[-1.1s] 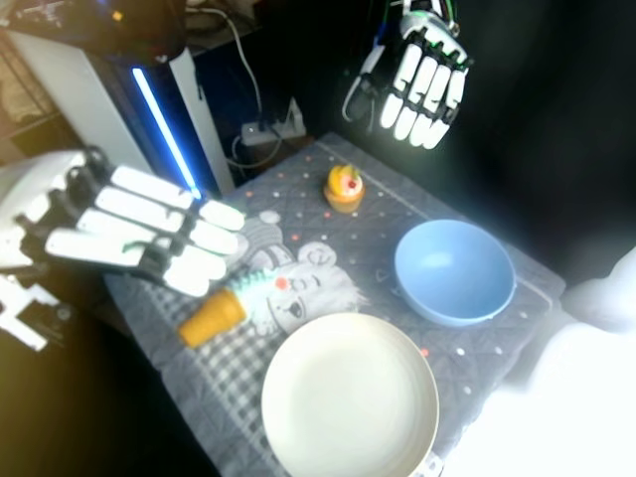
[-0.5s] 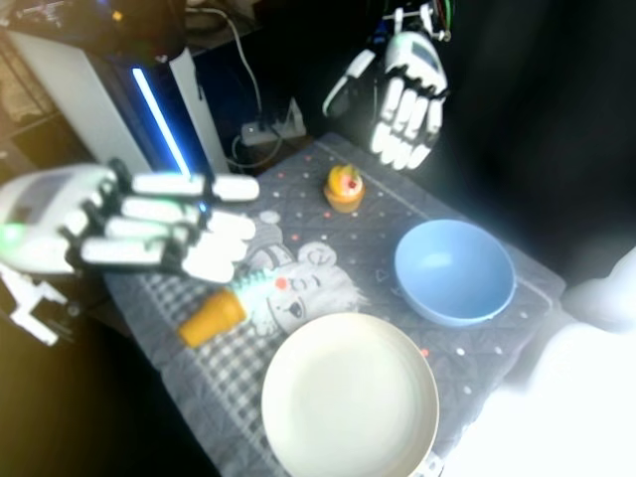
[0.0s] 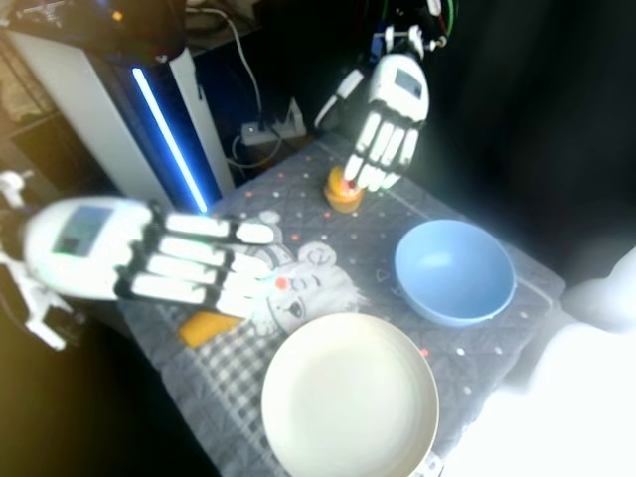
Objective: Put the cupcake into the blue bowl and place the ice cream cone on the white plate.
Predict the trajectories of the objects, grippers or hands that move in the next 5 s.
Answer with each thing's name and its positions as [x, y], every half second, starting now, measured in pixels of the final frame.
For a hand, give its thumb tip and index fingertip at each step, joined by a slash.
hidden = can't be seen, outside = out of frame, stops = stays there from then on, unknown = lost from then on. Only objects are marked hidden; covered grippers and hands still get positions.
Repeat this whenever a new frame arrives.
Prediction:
orange cupcake: [344, 189] [344, 189] [344, 189] [344, 189] [342, 184] [344, 181] [358, 184] [390, 164] [457, 186] [503, 266] [497, 279]
mint ice cream cone: [229, 307] [229, 307] [229, 307] [229, 307] [227, 306] [226, 303] [225, 295] [240, 253] [291, 289] [360, 369] [368, 372]
left robot hand: [204, 231]/[273, 235] [214, 260]/[283, 285] [217, 273]/[281, 305] [219, 280]/[279, 315] [222, 287]/[265, 316] [224, 291]/[254, 315] [221, 281]/[254, 303] [231, 243]/[278, 264] [281, 274]/[338, 309] [348, 356]/[405, 401] [355, 359]/[405, 402]
right robot hand: [317, 125]/[348, 178] [305, 131]/[329, 192] [304, 133]/[326, 195] [308, 140]/[331, 201] [319, 150]/[330, 197] [329, 158]/[333, 194] [341, 162]/[350, 196] [368, 142]/[390, 162] [425, 162]/[480, 184] [471, 248]/[532, 292] [466, 262]/[522, 307]

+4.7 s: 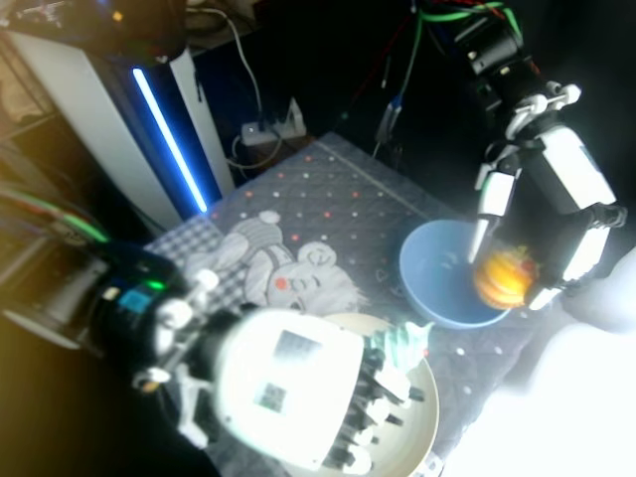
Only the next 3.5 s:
orange cupcake: [505, 278] [492, 279] [493, 268] [464, 260] [454, 246] [448, 238] [452, 275] [448, 282]
mint ice cream cone: [369, 371] [368, 374] [367, 375] [361, 380] [351, 379] [342, 383] [346, 388] [351, 390]
left robot hand: [355, 358]/[405, 399] [355, 360]/[404, 403] [354, 361]/[404, 405] [347, 365]/[399, 410] [338, 364]/[390, 409] [328, 365]/[386, 416] [324, 343]/[397, 414] [307, 324]/[392, 393]
right robot hand: [473, 260]/[533, 306] [461, 262]/[516, 307] [460, 247]/[519, 289] [435, 229]/[486, 272] [426, 216]/[471, 256] [423, 207]/[464, 248] [418, 206]/[463, 251] [427, 183]/[510, 226]

